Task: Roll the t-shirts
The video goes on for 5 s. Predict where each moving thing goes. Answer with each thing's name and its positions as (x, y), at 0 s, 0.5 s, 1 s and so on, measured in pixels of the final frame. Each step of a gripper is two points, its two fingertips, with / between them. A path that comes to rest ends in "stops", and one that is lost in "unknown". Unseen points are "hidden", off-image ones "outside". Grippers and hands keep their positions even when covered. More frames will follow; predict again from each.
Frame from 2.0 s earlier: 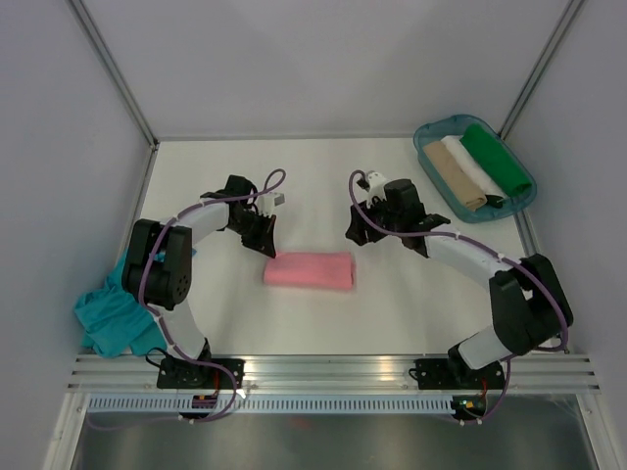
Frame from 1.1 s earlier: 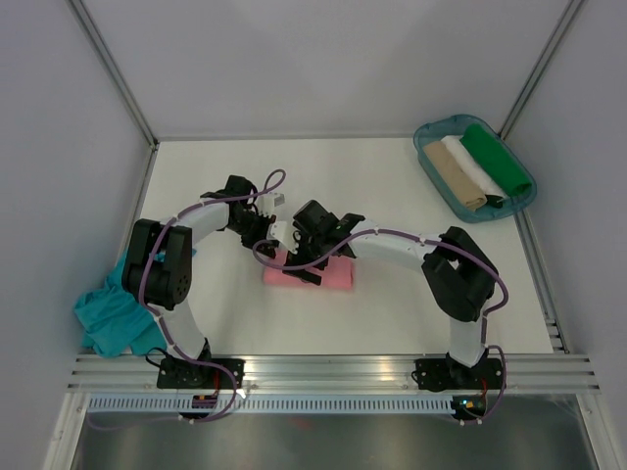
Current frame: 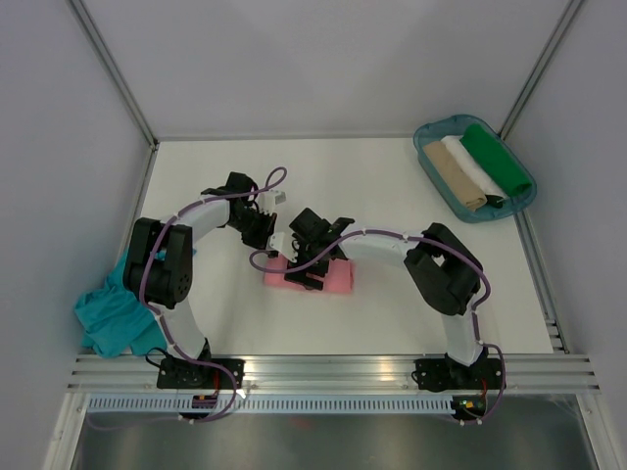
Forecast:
rolled pink t-shirt: (309, 274) (336, 264) (363, 255) (389, 244) (400, 237) (400, 241) (398, 241) (397, 241) (407, 235) (424, 226) (439, 212)
robot's left gripper: (274, 253)/(274, 253) (266, 245)/(275, 248) (258, 236)/(268, 240) stops
robot's right gripper: (309, 287)/(313, 263) (319, 281)/(321, 268) (359, 262)/(364, 252) (387, 245)/(393, 237) (397, 236)/(403, 230) (391, 244)/(404, 233) (386, 254)/(407, 238) (394, 245)/(401, 240) (405, 241)/(411, 237) (423, 232)/(430, 228) (433, 217)/(440, 213)

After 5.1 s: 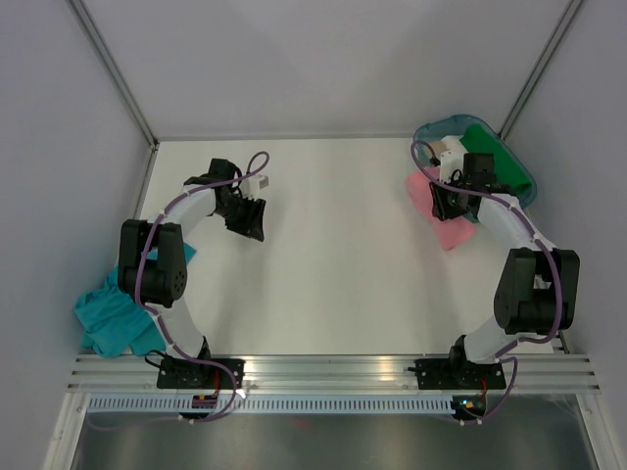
rolled pink t-shirt: (441, 209) (466, 149) (474, 161) (451, 168) stops
robot's right gripper: (434, 213)/(442, 210) (467, 151)/(476, 148) (476, 163)/(484, 160) (446, 172)/(454, 168) (442, 177)/(458, 170) (442, 155)/(472, 144) (487, 174)/(500, 184) (477, 177)/(486, 188) (477, 187)/(477, 187) (474, 195)/(475, 196) (496, 181)/(521, 201)

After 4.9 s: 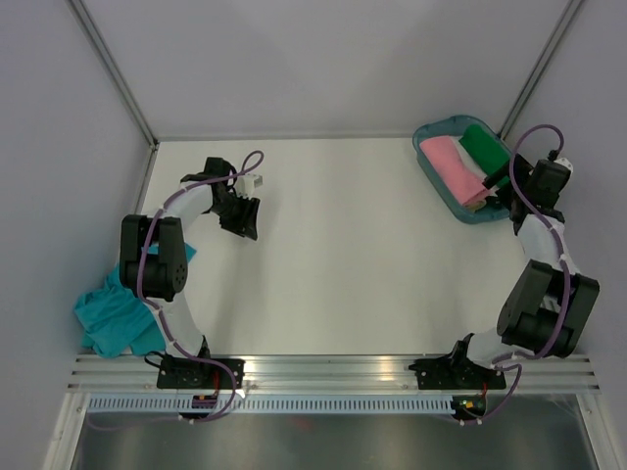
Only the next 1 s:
robot's left gripper: (246, 235)/(256, 238) (231, 218)/(243, 222) (218, 239)/(232, 244)
robot's right gripper: (488, 179)/(510, 199) (502, 218)/(532, 238) (487, 241)/(516, 261)

